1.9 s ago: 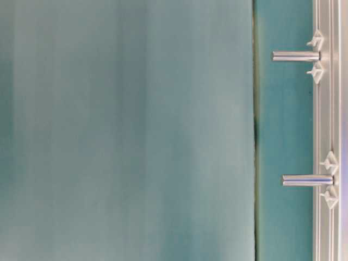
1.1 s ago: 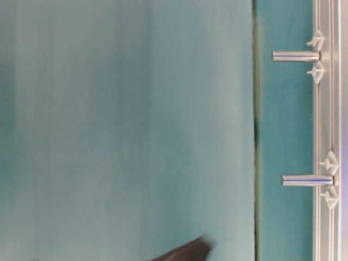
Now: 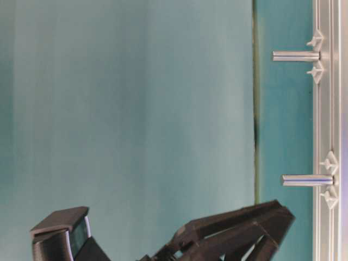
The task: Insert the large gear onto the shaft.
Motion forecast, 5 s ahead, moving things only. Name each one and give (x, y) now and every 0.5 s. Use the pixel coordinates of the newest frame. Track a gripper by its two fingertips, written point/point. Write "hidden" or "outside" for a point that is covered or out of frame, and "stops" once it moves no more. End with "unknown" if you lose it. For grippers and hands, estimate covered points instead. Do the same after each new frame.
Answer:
black robot gripper: (291, 214)/(279, 204) (338, 226)/(332, 201) outside outside outside outside outside outside outside outside (325, 145)/(301, 132)

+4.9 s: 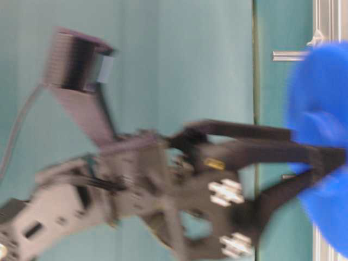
large blue gear: (338, 151) (255, 96) (276, 63) (278, 49) (276, 51) (274, 54) stops
black robot gripper: (344, 156)/(318, 141) (250, 101)/(236, 94) (275, 66)/(260, 59) (277, 45)/(264, 41) (274, 48)/(262, 43) (272, 52)/(260, 47) (270, 55)/(259, 51) (271, 53)/(257, 51) (271, 51)/(256, 51) (272, 38)/(257, 41) (272, 39)/(258, 42)

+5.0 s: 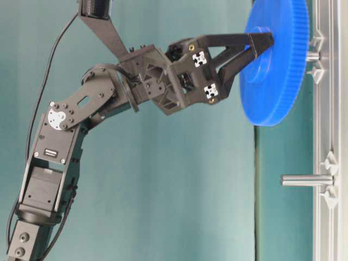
large blue gear: (275, 55) (274, 56) (295, 56) (310, 56) stops
black robot gripper: (272, 39)/(258, 42) (270, 52)/(256, 52) (269, 55)/(253, 54) (265, 76)/(247, 73) (238, 124)/(223, 121) (208, 149)/(194, 148) outside outside outside outside outside

